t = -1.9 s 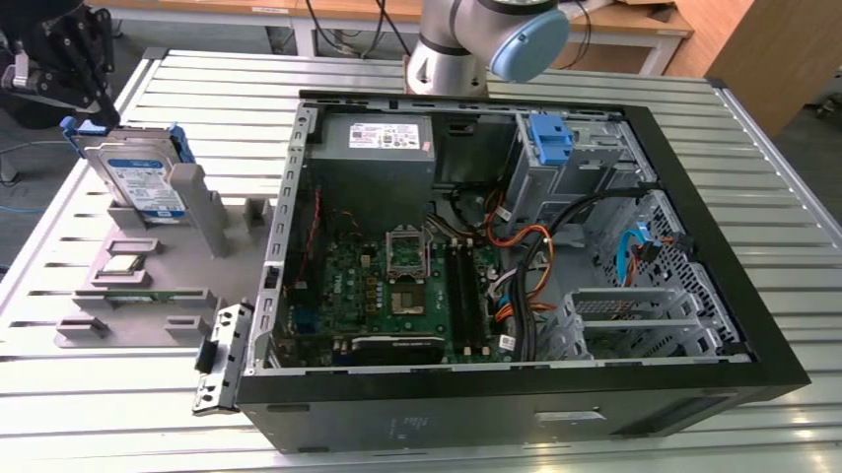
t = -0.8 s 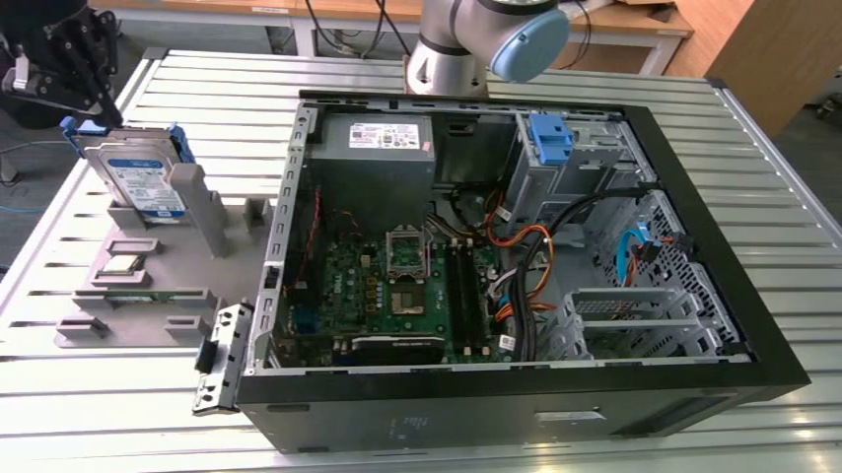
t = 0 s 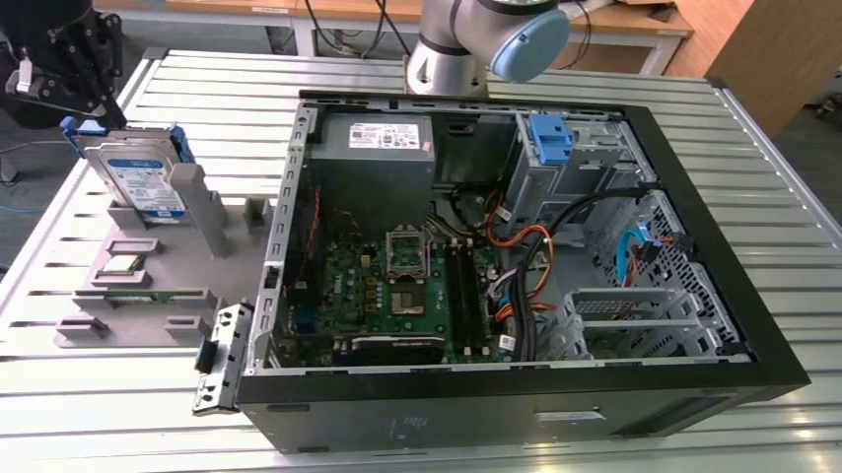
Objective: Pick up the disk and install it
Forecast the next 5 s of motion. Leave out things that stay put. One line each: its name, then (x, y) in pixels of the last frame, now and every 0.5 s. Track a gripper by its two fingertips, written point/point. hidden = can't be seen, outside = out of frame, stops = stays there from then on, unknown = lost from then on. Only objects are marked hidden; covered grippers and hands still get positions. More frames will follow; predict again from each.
gripper: (117, 137)/(117, 137) (117, 137)/(117, 137) (118, 138)/(117, 138) (118, 139)/(118, 139) (118, 139)/(118, 139) (118, 139)/(118, 139) (120, 138)/(117, 141) (124, 131)/(112, 148) (128, 125)/(107, 153) stops

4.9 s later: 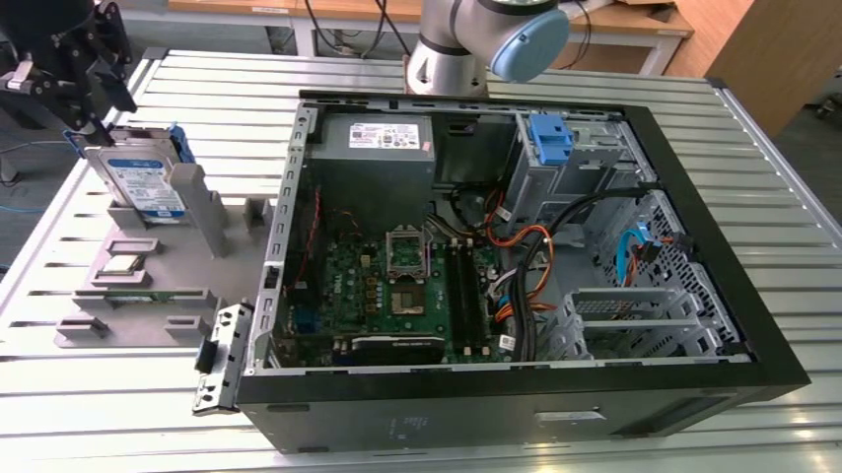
gripper: (127, 122)/(106, 155) (126, 123)/(107, 156) (127, 126)/(110, 158) (129, 129)/(113, 161) (130, 131)/(115, 164) (133, 135)/(119, 168) (135, 139)/(123, 171) (136, 140)/(123, 172) (137, 142)/(125, 175) stops

